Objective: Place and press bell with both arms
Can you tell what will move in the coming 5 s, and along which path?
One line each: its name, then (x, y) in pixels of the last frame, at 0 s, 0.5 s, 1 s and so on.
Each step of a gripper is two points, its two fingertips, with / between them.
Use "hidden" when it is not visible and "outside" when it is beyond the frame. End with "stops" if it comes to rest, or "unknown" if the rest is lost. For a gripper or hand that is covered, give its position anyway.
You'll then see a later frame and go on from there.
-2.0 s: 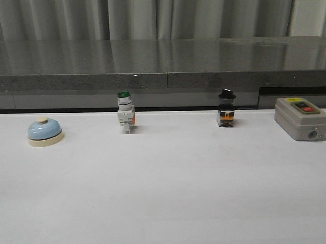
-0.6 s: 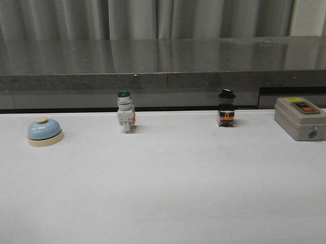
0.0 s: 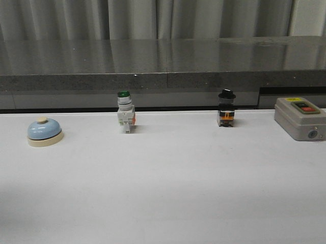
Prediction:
blue bell with cream base: (45, 133) (45, 133) (45, 133) (45, 133) (45, 133) (48, 119) (61, 90) (144, 121) (167, 150) (168, 154) (169, 156)
robot's left gripper: outside outside (10, 76)/(43, 77) (28, 122)/(58, 125) (32, 138)/(61, 141) (35, 138)/(57, 140) (58, 93)/(81, 96) (139, 124)/(162, 132) (161, 151)/(185, 162) (158, 151)/(189, 166) (155, 106)/(188, 116)

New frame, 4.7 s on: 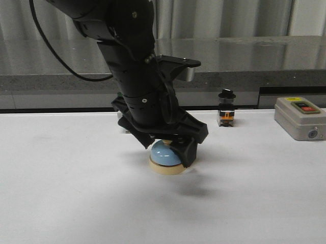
robot's left gripper: (158, 150)/(189, 166) (125, 74)/(157, 80) outside/(19, 43) outside outside outside outside outside outside stops

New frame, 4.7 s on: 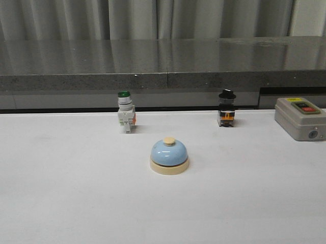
robot's right gripper: outside outside outside outside (232, 75)/(232, 75) (178, 122)/(178, 122) (171, 131)/(171, 131) (169, 143)/(169, 143) (167, 113)/(167, 113) (234, 38)/(234, 38) outside

